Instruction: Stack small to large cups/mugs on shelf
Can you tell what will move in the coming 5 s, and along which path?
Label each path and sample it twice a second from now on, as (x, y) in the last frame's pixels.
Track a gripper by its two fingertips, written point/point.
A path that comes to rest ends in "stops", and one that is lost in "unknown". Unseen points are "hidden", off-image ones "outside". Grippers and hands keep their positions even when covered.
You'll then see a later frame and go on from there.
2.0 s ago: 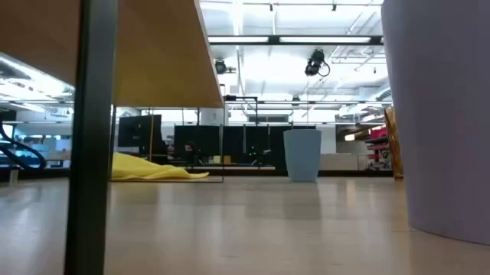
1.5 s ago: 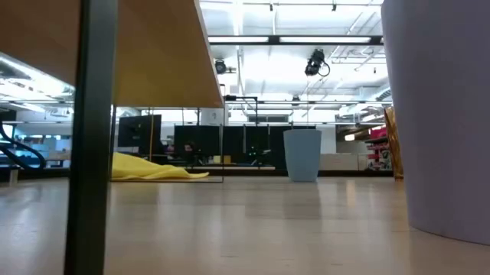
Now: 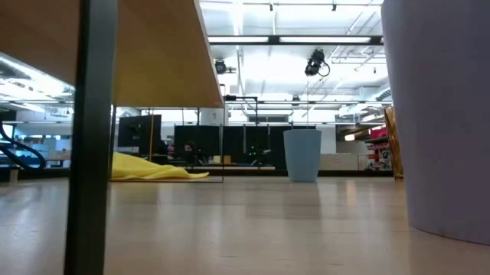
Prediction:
left gripper: outside outside outside outside outside outside outside outside (228, 52)/(268, 37) (231, 60)/(271, 51) (228, 64)/(267, 58)

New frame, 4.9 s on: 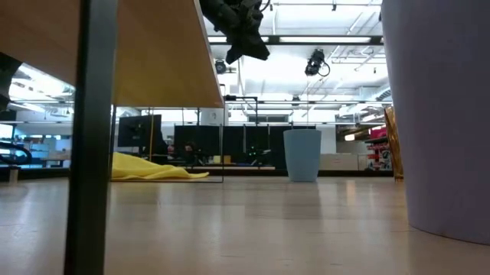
amber translucent tumbler: (405, 143) (405, 143) (405, 143) (405, 143) (407, 143) (407, 143) (407, 143) (406, 143) (404, 142) (401, 142) (368, 105)
left gripper: (228, 63)/(267, 58) (227, 64)/(266, 60) (226, 64)/(264, 60) (227, 63)/(266, 60) (226, 64)/(266, 60) (226, 64)/(265, 61) (226, 64)/(265, 61) (224, 64)/(263, 63) (222, 65)/(261, 65) (218, 66)/(254, 69) (206, 64)/(237, 69)
right gripper: outside (400, 69)/(426, 69) (406, 90)/(431, 90) (404, 105)/(429, 105) (400, 117)/(423, 117) (401, 116)/(423, 116) (403, 119)/(423, 119) (402, 123)/(418, 123) (406, 125)/(415, 125) (408, 124)/(414, 124) (380, 87)/(385, 86)

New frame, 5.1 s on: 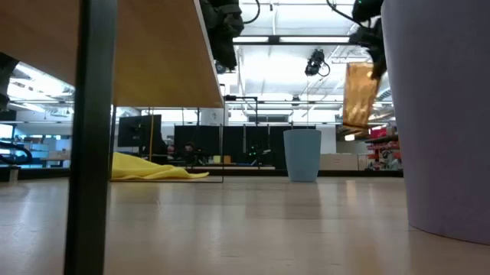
amber translucent tumbler: (360, 96) (308, 90) (269, 102) (253, 128) (253, 137) (255, 141) (253, 142) (248, 143) stops
left gripper: (204, 63)/(233, 69) (185, 53)/(213, 56) (171, 47)/(199, 51) (167, 47)/(194, 51) (167, 47)/(194, 51) (167, 47)/(194, 51) (167, 47)/(194, 51) (168, 48)/(196, 52) (191, 64)/(211, 61) (215, 89)/(229, 85) (232, 109)/(242, 105)
right gripper: (373, 78)/(377, 77) (320, 76)/(325, 76) (281, 89)/(286, 87) (264, 112)/(269, 111) (265, 122)/(270, 119) (267, 127)/(271, 124) (265, 128)/(269, 126) (257, 128)/(267, 125) (266, 86)/(273, 89) (286, 57)/(293, 61) (303, 34)/(309, 39)

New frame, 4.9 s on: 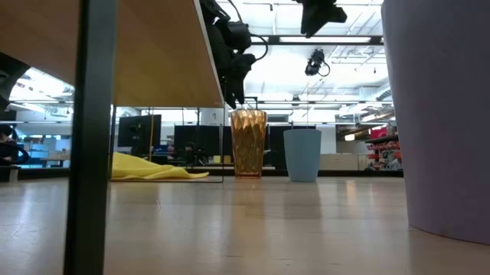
amber translucent tumbler: (248, 143) (248, 143) (249, 143) (248, 142) (249, 122) (237, 70) (223, 37) hidden hidden hidden hidden
left gripper: (234, 108)/(243, 104) (227, 110)/(237, 107) (227, 117)/(237, 114) (230, 122)/(237, 119) (232, 104)/(237, 101) (217, 55)/(222, 52) (202, 25)/(207, 21) outside outside outside outside
right gripper: (302, 34)/(309, 37) (305, 38)/(311, 43) (310, 26)/(315, 32) (312, 18)/(317, 24) (312, 19)/(318, 24) (321, 14)/(327, 17) (334, 12)/(340, 14) (350, 20)/(356, 23) (366, 28)/(373, 32) (368, 35)/(375, 40) (362, 40)/(369, 46)

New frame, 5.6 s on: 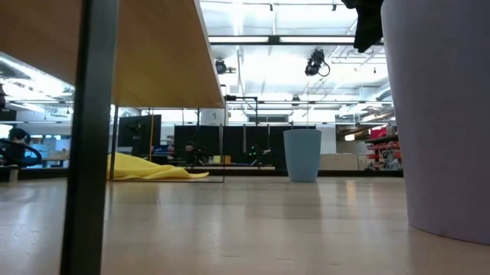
right gripper: (355, 47)/(361, 53) (354, 47)/(361, 53) (354, 47)/(361, 53) (354, 47)/(361, 53) (354, 47)/(361, 53) (355, 46)/(361, 52) (351, 15)/(355, 24) outside outside outside (379, 27)/(410, 19)

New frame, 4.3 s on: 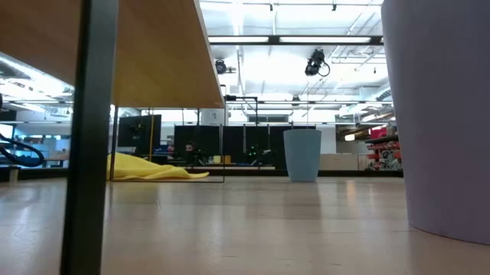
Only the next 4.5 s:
lavender plastic cup: (453, 113) (453, 113) (453, 113) (458, 110) (440, 86) (363, 78) (274, 76) (250, 93) (242, 115) (234, 136)
right gripper: outside (380, 24)/(410, 15) (377, 39)/(410, 29) (378, 53)/(401, 44) (374, 26)/(389, 22) (334, 38)/(343, 34) (285, 62)/(289, 58) (269, 83)/(272, 79) (261, 103)/(264, 100) (253, 123)/(257, 120)

